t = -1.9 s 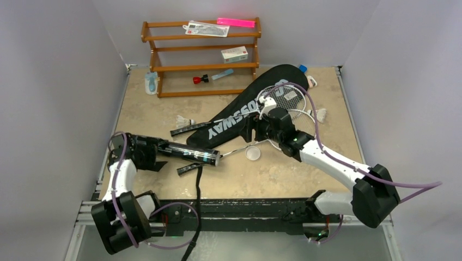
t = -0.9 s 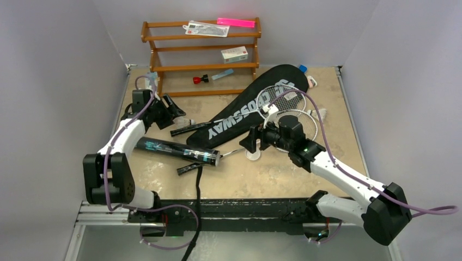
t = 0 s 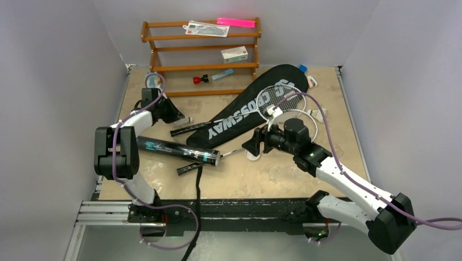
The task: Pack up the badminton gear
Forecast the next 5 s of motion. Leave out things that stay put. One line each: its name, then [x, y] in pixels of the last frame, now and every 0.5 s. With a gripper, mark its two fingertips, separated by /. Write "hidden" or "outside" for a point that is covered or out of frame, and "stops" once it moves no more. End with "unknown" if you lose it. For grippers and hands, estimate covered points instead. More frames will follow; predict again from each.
white feather shuttlecock: [183, 121] [190, 108] [219, 122] [227, 125] [228, 126] [230, 126] [242, 134] [254, 143] [255, 146] stops
robot's left gripper: [183, 117]/[184, 116] [189, 105]/[189, 104] [215, 120]/[216, 120] [222, 123]/[222, 122] [223, 123]/[224, 123] [223, 125]/[225, 122] [201, 122]/[216, 125] [194, 125]/[209, 142] [196, 140]/[203, 161] [201, 144]/[205, 166] [204, 149]/[206, 169]
robot's right gripper: [243, 144]/[253, 137] [239, 149]/[249, 139] [234, 139]/[242, 132] [236, 129]/[242, 126] [235, 128]/[239, 126] [237, 127]/[239, 126] [255, 141]/[258, 140] [262, 146]/[266, 145] [263, 149]/[266, 148] stops

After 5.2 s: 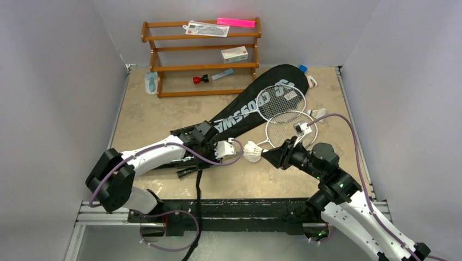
white feather shuttlecock: [254, 150] [247, 152] [240, 154] [237, 153] [235, 153] [235, 153] [234, 155] stops
robot's left gripper: [205, 153]/[207, 167] [214, 144]/[216, 160] [218, 147]/[219, 164] [220, 149]/[219, 166] stops
robot's right gripper: [262, 153]/[265, 151] [254, 155]/[257, 153] [249, 156]/[251, 152] [247, 153]/[248, 150] [246, 153]/[247, 150] [245, 154]/[247, 151] [243, 155]/[245, 152] [244, 156]/[245, 153] [243, 157]/[245, 155] stops

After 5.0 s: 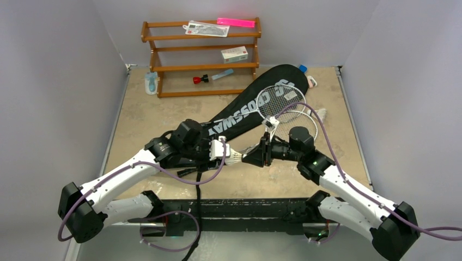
white feather shuttlecock: [233, 156] [232, 159] [232, 159] [232, 160] [233, 164] [238, 170] [248, 180] [252, 182] [252, 181] [252, 176] [251, 165]
robot's right gripper: [242, 160]/[244, 157] [239, 164]/[241, 161] [240, 163]/[242, 161] [240, 165]/[242, 162] [240, 167]/[242, 164] [238, 166]/[241, 160] [239, 167]/[246, 157] [245, 167]/[256, 160] [242, 174]/[252, 167] [243, 176]/[250, 170] [242, 163]/[246, 160]

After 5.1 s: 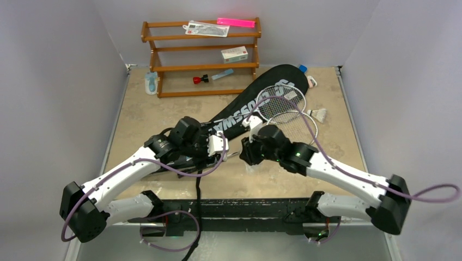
white feather shuttlecock: [251, 163] [253, 146] [267, 135] [282, 124] [259, 119] [244, 117] [241, 115] stops
black shuttlecock tube: [183, 159] [194, 129] [213, 138] [232, 148] [238, 147] stops
robot's left gripper: [213, 149]/[215, 165] [210, 108]/[217, 127] [225, 113]/[228, 133] [237, 123]/[239, 140] [245, 127]/[248, 145] [246, 123]/[250, 141] stops
robot's right gripper: [241, 156]/[245, 153] [246, 138]/[251, 135] [263, 128]/[268, 126] [278, 110]/[283, 107] [252, 104]/[256, 98] [239, 105]/[242, 98] [234, 101]/[238, 96] stops

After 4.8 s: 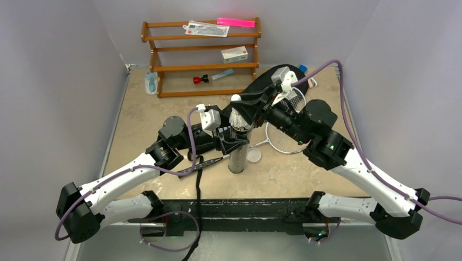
white feather shuttlecock: [238, 114] [240, 114] [241, 114] [241, 117] [239, 119] [239, 121] [240, 123] [240, 123] [241, 125] stops
robot's right gripper: [232, 100]/[237, 95] [235, 98]/[240, 94] [237, 97]/[242, 94] [236, 101]/[240, 97] [231, 106]/[235, 101] [233, 109]/[237, 104] [235, 113]/[240, 105] [240, 107]/[255, 89] [227, 104]/[241, 90] [234, 105]/[238, 100] [237, 117]/[241, 111]

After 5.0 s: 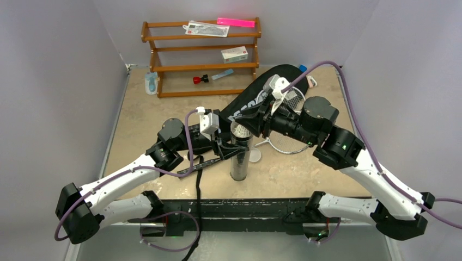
white feather shuttlecock: [241, 128] [241, 130] [243, 130] [244, 130] [244, 132] [240, 132] [230, 129] [226, 123] stops
black shuttlecock tube: [240, 149] [240, 149] [240, 149] [241, 149] [241, 149] [238, 147] [229, 142] [225, 137] stops
robot's left gripper: [246, 129]/[249, 147] [246, 129]/[249, 147] [247, 128]/[249, 146] [247, 128]/[249, 146] [247, 128]/[250, 146] [245, 127]/[248, 144] [231, 122]/[238, 139] [226, 116]/[235, 132] [228, 115]/[237, 131] stops
robot's right gripper: [236, 117]/[240, 112] [234, 123]/[238, 117] [235, 131]/[243, 117] [246, 115]/[247, 114] [241, 121]/[241, 121] [250, 113]/[258, 105] [269, 109]/[279, 108] [302, 102]/[316, 117] [312, 102]/[317, 119] [315, 104]/[317, 120] [316, 109]/[317, 122]

